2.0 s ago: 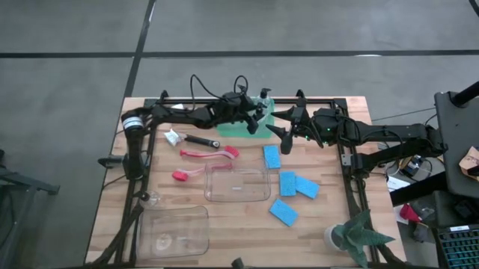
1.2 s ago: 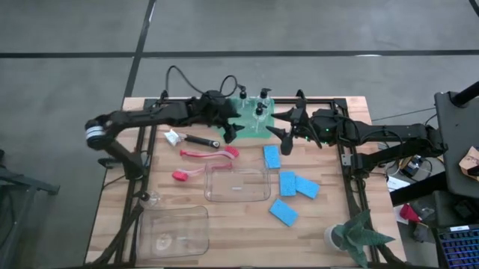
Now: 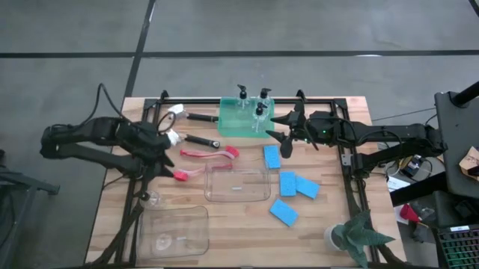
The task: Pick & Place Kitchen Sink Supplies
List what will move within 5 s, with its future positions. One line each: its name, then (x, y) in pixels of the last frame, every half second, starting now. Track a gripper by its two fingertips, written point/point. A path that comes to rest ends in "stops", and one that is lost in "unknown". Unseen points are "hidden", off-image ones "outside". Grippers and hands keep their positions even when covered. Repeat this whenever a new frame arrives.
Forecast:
robot's left gripper: (173, 166)/(173, 176) (159, 179)/(163, 188) (153, 186)/(156, 198) (150, 191)/(153, 204) (147, 188)/(149, 201) (144, 191)/(146, 204) (145, 189)/(147, 203) (138, 192)/(140, 205) (141, 191)/(143, 203) (141, 194)/(141, 199) (141, 194)/(142, 198)

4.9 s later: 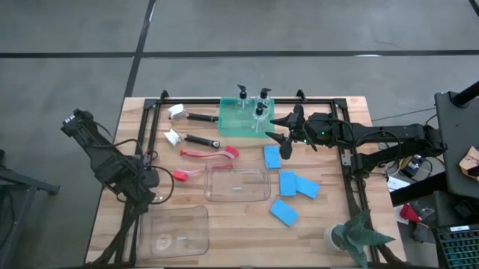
clear pump bottle: (151, 198) (156, 190) (168, 170) (184, 149) (207, 135) (222, 121) (230, 112) (235, 112) (237, 116) stops
robot's left gripper: (141, 194)/(142, 198) (151, 187)/(152, 192) (163, 171)/(164, 175) (173, 149)/(174, 154) (194, 132)/(195, 136) (212, 115)/(213, 119) (218, 104)/(219, 108) (224, 106)/(225, 109) (222, 110)/(223, 114) (221, 108)/(224, 114) (217, 106)/(220, 113)

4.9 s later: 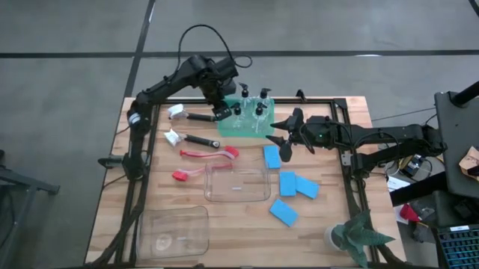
pink dish brush: (201, 171) (201, 171) (201, 171) (201, 171) (201, 171) (201, 171) (201, 171) (201, 170) (208, 169) (220, 169) (232, 169)
robot's left gripper: (218, 105)/(222, 112) (202, 117)/(205, 124) (193, 137)/(196, 145) (189, 155)/(191, 162) (192, 165)/(193, 172) (190, 167)/(192, 174) (191, 169)/(193, 176) (192, 169)/(193, 174) (188, 169)/(189, 172) (185, 149)/(185, 152) (222, 165)/(222, 167)

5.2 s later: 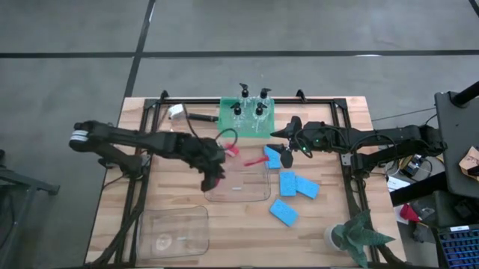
pink dish brush: (237, 169) (236, 173) (235, 176) (235, 178) (236, 185) stops
robot's left gripper: (225, 174)/(225, 176) (227, 181)/(228, 183) (226, 183)/(226, 185) (225, 182)/(227, 185) (224, 173)/(225, 180) (195, 141)/(197, 148) (192, 144)/(193, 151) (197, 147)/(198, 157) (197, 150)/(197, 159) (196, 149)/(196, 151) (191, 144)/(191, 147)

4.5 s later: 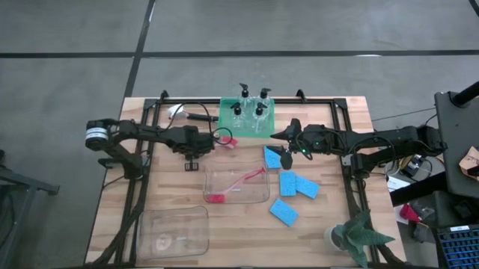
pink dish brush: (208, 146) (217, 154) (227, 162) (234, 170) (234, 181) stops
robot's left gripper: (196, 149)/(196, 151) (191, 144)/(191, 147) (215, 160)/(215, 162) (222, 181)/(222, 184) (222, 190)/(222, 193) (225, 187)/(225, 193) (218, 176)/(218, 186) (194, 135)/(197, 145) (190, 126)/(193, 136) (188, 124)/(190, 135) (190, 127)/(191, 138)

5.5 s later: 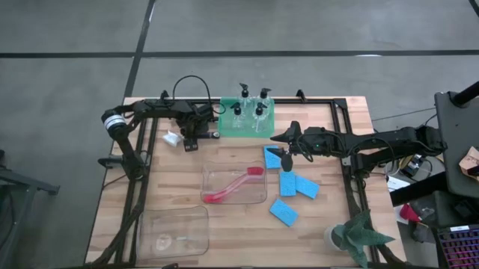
pink dish brush: (233, 186) (233, 186) (233, 186) (233, 186) (233, 186) (233, 186) (226, 184) stops
pink dish brush: (234, 185) (234, 185) (234, 185) (234, 185) (234, 185) (234, 185) (228, 184) (224, 183) stops
black-handled brush with white bristles: (191, 137) (186, 138) (180, 142) (174, 146) (210, 151) (230, 164) (228, 174) (227, 178) stops
clear plastic bin: (234, 183) (234, 183) (234, 183) (234, 183) (234, 183) (234, 183) (227, 181) stops
robot's left gripper: (188, 132)/(190, 141) (184, 136)/(184, 141) (171, 139)/(173, 143) (173, 146)/(175, 150) (214, 146)/(215, 151) (230, 164)/(230, 169) (230, 174)/(229, 180) (227, 174)/(225, 180) (222, 162)/(219, 174) (199, 125)/(199, 137) (195, 106)/(196, 117)

